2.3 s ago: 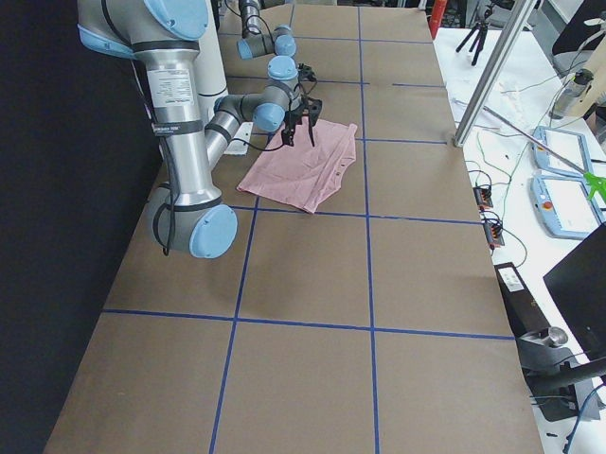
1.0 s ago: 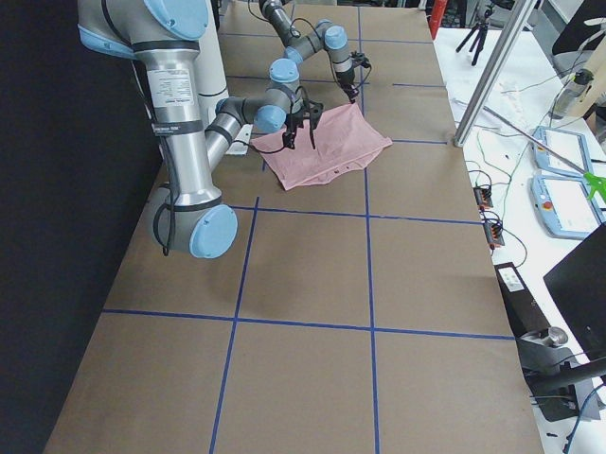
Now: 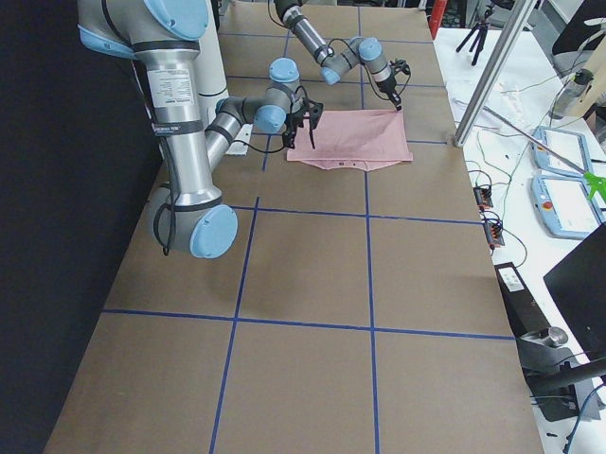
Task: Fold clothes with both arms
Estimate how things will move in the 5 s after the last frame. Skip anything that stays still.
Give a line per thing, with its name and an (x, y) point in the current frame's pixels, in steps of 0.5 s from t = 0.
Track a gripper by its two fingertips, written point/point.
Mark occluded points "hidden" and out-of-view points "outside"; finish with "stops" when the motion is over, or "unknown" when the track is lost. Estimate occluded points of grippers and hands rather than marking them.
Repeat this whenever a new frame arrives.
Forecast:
robot's left gripper: (399, 110)/(399, 110) (400, 106)/(404, 111) (375, 99)/(384, 106) (319, 95)/(329, 103) (291, 104)/(302, 112) (287, 106)/(297, 115) (286, 108)/(296, 117) (289, 112)/(293, 116) stops
robot's right gripper: (300, 128)/(292, 147) (302, 129)/(294, 148) (304, 129)/(296, 149) (305, 129)/(297, 148) (305, 130)/(297, 149) (306, 129)/(298, 148) (306, 129)/(298, 148) (306, 129)/(298, 148) (306, 129)/(298, 149) (305, 135)/(294, 153) (309, 142)/(296, 156)

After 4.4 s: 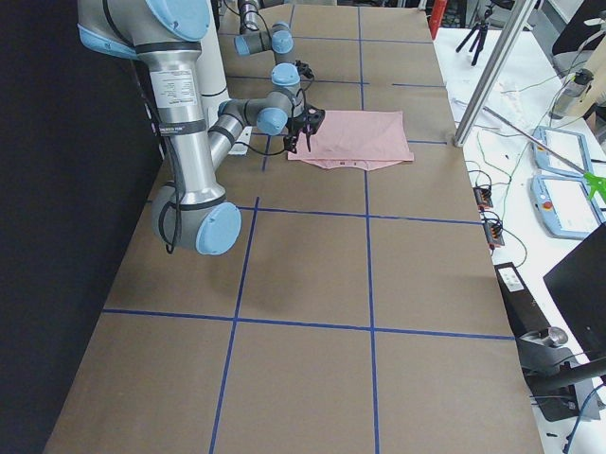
pink shirt: (351, 139) (351, 139) (351, 139) (351, 139) (351, 140) (351, 140) (349, 141) (342, 139) (335, 137) (335, 137) (341, 138)
robot's left gripper: (292, 112)/(292, 112) (292, 112)/(292, 112) (293, 111)/(293, 111) (293, 111)/(293, 111) (293, 110)/(293, 111) (294, 110)/(294, 111) (294, 109)/(294, 110) (286, 105)/(287, 105) (274, 94)/(274, 94) (280, 91)/(280, 91) (307, 96)/(308, 96)
robot's right gripper: (305, 134)/(295, 152) (308, 141)/(295, 155) (308, 149)/(296, 162) (307, 153)/(294, 165) (304, 155)/(296, 163) (302, 157)/(299, 159) (301, 153)/(301, 154) (299, 147)/(298, 147) (285, 141)/(284, 142) (288, 137)/(287, 138) (309, 139)/(308, 139)

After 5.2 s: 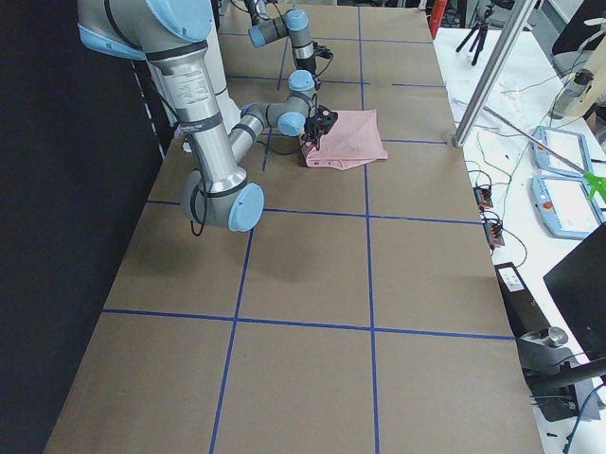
pink shirt: (345, 138) (354, 140) (364, 141) stops
robot's left gripper: (314, 100)/(314, 100) (334, 96)/(335, 96) (377, 96)/(382, 97) (382, 90)/(393, 93) (387, 69)/(396, 73) (383, 25)/(386, 32) outside/(366, 1) outside outside outside/(338, 0) outside/(336, 1)
robot's right gripper: (316, 141)/(315, 141) (345, 135)/(345, 135) (392, 147)/(389, 150) (419, 148)/(407, 162) (449, 163)/(438, 183) (435, 226)/(439, 251) (357, 260)/(358, 291) (331, 264)/(333, 297) (328, 273)/(328, 306) (325, 280)/(325, 313) (321, 287)/(320, 320)

